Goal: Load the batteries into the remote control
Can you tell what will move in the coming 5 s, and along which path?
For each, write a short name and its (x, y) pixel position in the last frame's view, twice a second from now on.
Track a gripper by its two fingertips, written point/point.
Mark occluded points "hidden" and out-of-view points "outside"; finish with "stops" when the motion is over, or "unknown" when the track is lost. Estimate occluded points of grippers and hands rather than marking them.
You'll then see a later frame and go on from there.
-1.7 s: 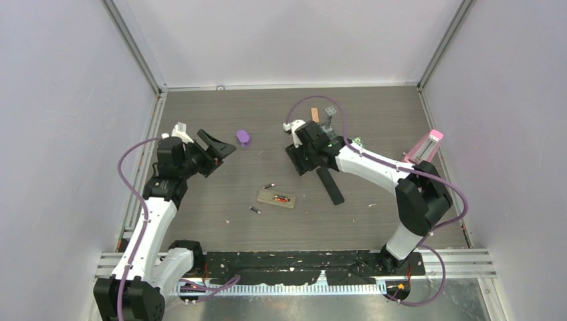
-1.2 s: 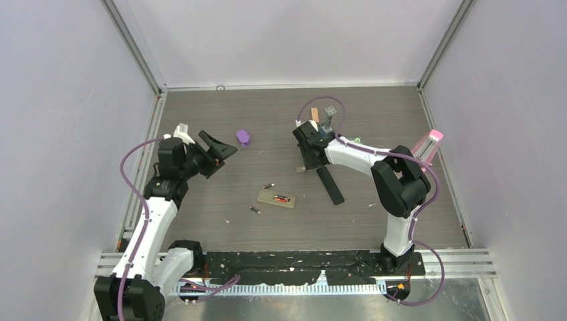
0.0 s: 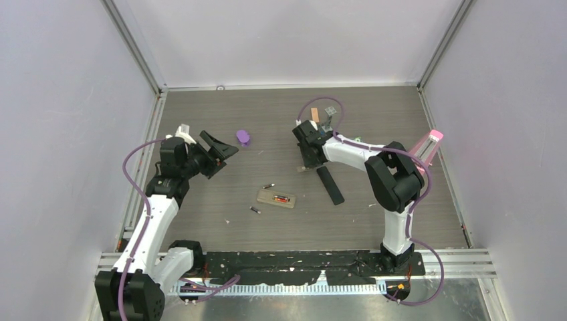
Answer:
beige battery cover: (305, 168) (299, 162) (286, 149) (282, 150) (279, 151) (278, 148) (282, 144) (284, 146) (283, 147) (290, 151) (289, 186)
robot's left gripper: (226, 162)/(236, 148) (232, 161)/(242, 149) (265, 156)/(275, 151) (274, 151)/(277, 150) (274, 151)/(275, 151) (275, 146)/(276, 147) (280, 142)/(281, 142) (282, 148)/(283, 148) (281, 135)/(286, 162) (261, 139)/(281, 163) (245, 174)/(264, 170)
robot's right gripper: (312, 166)/(313, 165) (308, 161)/(308, 161) (289, 145)/(289, 145) (283, 148)/(284, 148) (277, 150)/(292, 145) (289, 132)/(303, 138) (284, 136)/(290, 144) (286, 140)/(288, 142) (285, 142)/(287, 144) (298, 144)/(300, 145) (296, 178)/(298, 179)

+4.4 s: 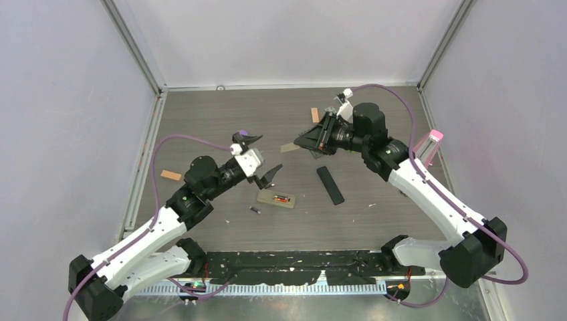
beige battery cover: (290, 147) (289, 182) (282, 195) (278, 195) (278, 195) (278, 196) (279, 198) (280, 199) stops
robot's left gripper: (263, 137)/(282, 164) (245, 170)/(264, 167) (248, 201)/(264, 192) stops
robot's right gripper: (296, 142)/(298, 143) (298, 176)/(300, 176) (286, 196)/(289, 196) (284, 190)/(286, 191) (283, 190)/(285, 191) (284, 192)/(286, 193) (282, 192)/(285, 193) (280, 194)/(287, 196) (280, 192)/(288, 195) (285, 196)/(291, 198) (285, 198)/(288, 199)

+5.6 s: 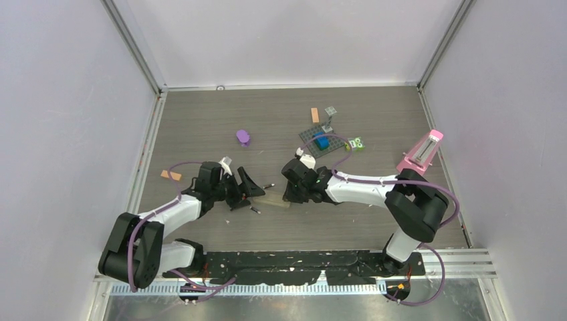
white and beige remote control: (271, 200) (271, 200) (271, 200) (271, 199) (271, 198) (270, 197) (268, 183) (261, 153) (255, 145) (256, 145) (240, 155)
beige battery cover: (280, 201) (280, 201) (280, 201) (280, 201) hidden hidden hidden (266, 161) (260, 156) stops
robot's left gripper: (251, 201)/(264, 192) (250, 201)/(263, 192) (240, 195)/(255, 187) (232, 192)/(249, 184) (225, 186)/(246, 179) (220, 185)/(241, 177) (223, 182)/(243, 174) (239, 155)/(254, 152) (253, 138)/(260, 139) (258, 137)/(261, 138) (240, 142)/(250, 140)
robot's right gripper: (285, 198)/(286, 198) (284, 198)/(287, 198) (283, 198)/(287, 197) (273, 194)/(292, 188) (276, 204)/(289, 184) (282, 210)/(289, 192) (280, 206)/(287, 195) (267, 170)/(273, 165) (259, 161)/(260, 160) (258, 159)/(258, 160) (261, 154)/(269, 159)

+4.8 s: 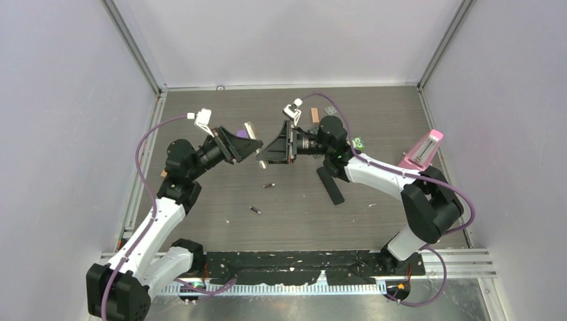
white and beige remote control: (256, 145) (224, 165) (214, 175) (212, 179) stops
black remote control: (330, 185) (330, 185) (330, 185) (330, 185) (330, 185) (330, 185) (330, 185) (331, 185) (326, 187) (307, 190) (290, 188)
black battery cover: (336, 196) (336, 196) (336, 196) (336, 196) (336, 196) (336, 196) (336, 196) (335, 196) (330, 198) (313, 201) (297, 201)
robot's left gripper: (255, 141)/(260, 140) (218, 159)/(230, 155) (209, 172)/(221, 168) (207, 178)/(219, 173) (206, 179)/(219, 174) (206, 180)/(219, 175) (202, 180)/(221, 174) (197, 172)/(218, 165) (204, 165)/(223, 157) (245, 158)/(259, 153) (271, 163)/(281, 159)
robot's right gripper: (258, 156)/(260, 160) (281, 158)/(301, 163) (319, 173)/(345, 174) (325, 182)/(350, 181) (324, 185)/(348, 184) (323, 185)/(346, 184) (322, 185)/(346, 184) (324, 185)/(342, 184) (324, 185)/(334, 184) (303, 184)/(313, 183) (282, 188)/(291, 185)

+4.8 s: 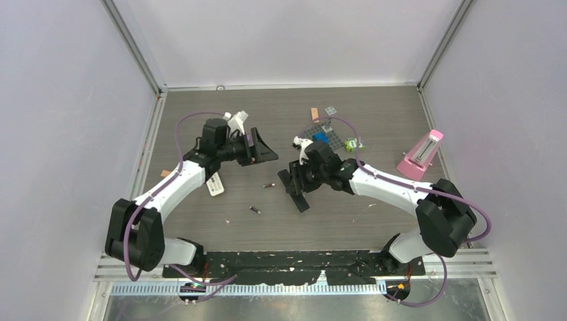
black remote control: (293, 191) (288, 186) (285, 183) (284, 181) (281, 168) (279, 165) (277, 162) (272, 157) (266, 146) (262, 140) (261, 141)
black battery cover: (300, 203) (293, 199) (290, 196) (290, 193) (287, 181) (286, 178) (285, 175) (282, 169) (280, 156) (278, 149) (278, 150)
robot's left gripper: (265, 159)/(277, 155) (275, 167)/(284, 164) (280, 168)/(282, 168) (281, 166)/(282, 166) (278, 157)/(279, 156) (273, 158)/(279, 155) (276, 161)/(280, 159) (275, 158)/(276, 157) (263, 138)/(264, 137) (259, 134)/(259, 132) (258, 135)/(257, 134)
robot's right gripper: (289, 190)/(298, 187) (280, 185)/(289, 182) (279, 180)/(288, 177) (275, 179)/(292, 174) (278, 185)/(290, 179) (280, 186)/(289, 180) (278, 183)/(286, 176) (276, 181)/(287, 172) (273, 156)/(285, 157) (269, 143)/(272, 148) (265, 147)/(267, 150)

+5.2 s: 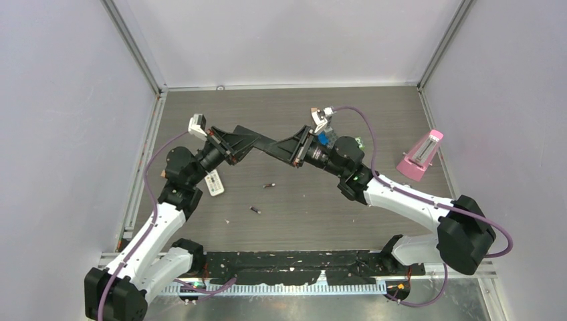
black remote control: (261, 142) (263, 147) (259, 146) (257, 144) (258, 144) (259, 144) (259, 151) (259, 161) (259, 170) (240, 163) (207, 158)
black battery cover: (278, 150) (279, 156) (276, 154) (275, 152) (276, 152) (276, 152) (283, 163) (293, 178) (301, 191) stops
robot's left gripper: (257, 136)/(257, 134) (258, 139)/(258, 138) (256, 140)/(255, 139) (253, 138)/(253, 136) (254, 138)/(255, 137) (256, 137)/(257, 137) (256, 141)/(258, 141) (254, 150)/(256, 150) (261, 167)/(262, 169) (239, 157)/(242, 158) (208, 153)/(211, 154)
robot's right gripper: (265, 148)/(267, 150) (268, 152)/(269, 153) (269, 153)/(270, 155) (270, 150)/(273, 154) (273, 152)/(278, 156) (276, 152)/(279, 156) (278, 151)/(278, 151) (296, 173)/(297, 174) (305, 191)/(318, 194) (291, 184)/(309, 181) (266, 189)/(282, 186)

